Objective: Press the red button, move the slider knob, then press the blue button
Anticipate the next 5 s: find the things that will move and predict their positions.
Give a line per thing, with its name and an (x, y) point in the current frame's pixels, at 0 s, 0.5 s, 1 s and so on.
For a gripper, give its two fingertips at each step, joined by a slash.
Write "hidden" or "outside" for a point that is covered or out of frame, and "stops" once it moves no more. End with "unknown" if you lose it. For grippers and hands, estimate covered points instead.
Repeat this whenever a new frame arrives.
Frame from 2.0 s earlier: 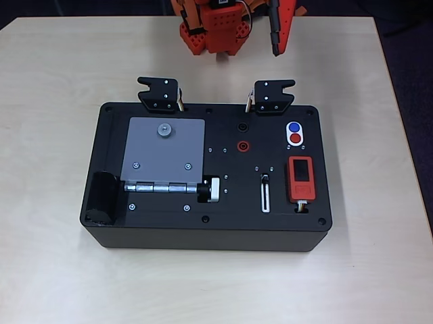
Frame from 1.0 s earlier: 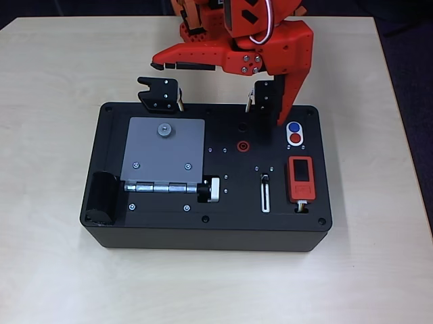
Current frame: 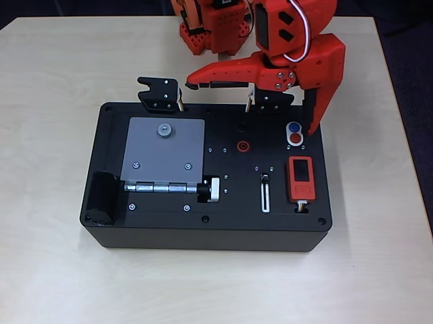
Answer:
gripper: (310, 109)/(206, 128) (304, 111)/(205, 129) (300, 112)/(200, 129) (300, 115)/(200, 133) (301, 118)/(202, 135) (300, 118)/(201, 137) (298, 119)/(194, 140) (289, 145)/(285, 145) (273, 153)/(273, 153) (266, 163)/(266, 163) (273, 170)/(273, 170)

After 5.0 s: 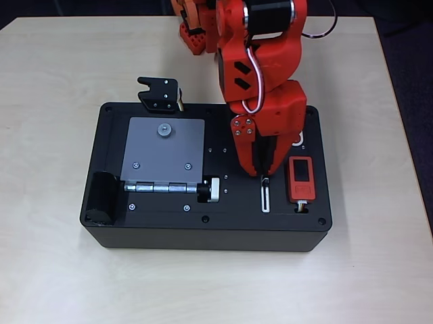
black slider knob: (265, 182) (266, 185) (266, 187) (266, 187) (266, 187) (266, 190) (266, 195) (266, 201) stops
gripper: (273, 170)/(273, 170) (277, 177)/(277, 177) (275, 186)/(275, 186) (276, 180)/(276, 180) (276, 174)/(276, 174) (273, 179)/(273, 179) (274, 198)/(274, 198) (273, 187)/(273, 187) (288, 145)/(271, 146) (317, 111)/(209, 123) (304, 91)/(202, 100)

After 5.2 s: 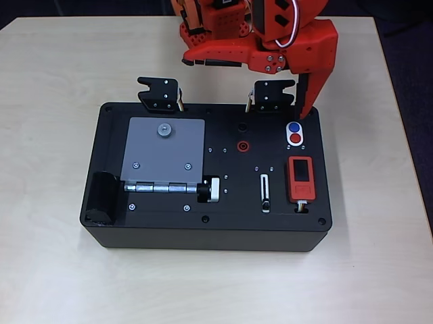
gripper: (303, 92)/(200, 101) (304, 99)/(203, 108) (300, 102)/(201, 110) (300, 105)/(203, 114) (296, 102)/(201, 113) (287, 93)/(279, 95) (278, 75)/(278, 75) (282, 55)/(282, 55) (321, 6)/(321, 6) outside outside

